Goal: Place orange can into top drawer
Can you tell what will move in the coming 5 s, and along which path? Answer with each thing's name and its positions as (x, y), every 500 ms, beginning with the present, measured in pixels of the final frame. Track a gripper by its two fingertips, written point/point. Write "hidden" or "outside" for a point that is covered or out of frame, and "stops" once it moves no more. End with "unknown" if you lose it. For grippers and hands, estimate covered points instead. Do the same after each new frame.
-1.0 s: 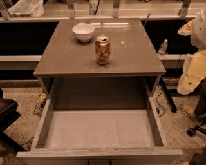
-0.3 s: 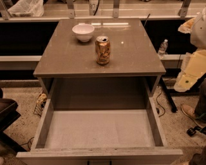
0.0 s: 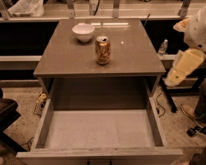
orange can: (103, 51) (103, 51) (103, 51) (103, 51) (103, 51) (103, 51) (103, 51) (103, 50) (102, 50) (100, 46) (100, 45)
robot gripper: (167, 84)/(174, 27) (152, 71)/(165, 22) (137, 62)/(154, 22) (130, 62)/(147, 25) (123, 63)/(140, 29) (117, 61)/(132, 31) (111, 60)/(126, 32) (105, 58)/(118, 33) (96, 55)/(106, 34) (92, 49)/(97, 38) (92, 48)/(96, 38)

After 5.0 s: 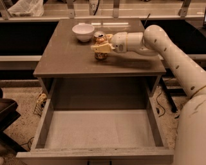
orange can: (100, 45) (100, 45) (102, 44) (106, 45) (109, 59) (115, 80) (116, 92) (110, 98) (98, 112) (94, 114) (92, 115)
robot gripper: (92, 48)/(96, 38) (91, 48)/(96, 38) (93, 46)/(98, 36) (96, 49)/(101, 37) (99, 63)/(104, 50) (104, 85)/(110, 71) (105, 97)/(111, 83) (100, 104)/(105, 90) (90, 118)/(93, 104) (87, 121)/(89, 107) (86, 122)/(88, 108)

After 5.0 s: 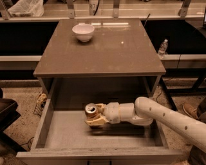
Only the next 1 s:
robot gripper: (86, 122)/(88, 108) (86, 125)/(89, 106) (88, 133)/(93, 99)

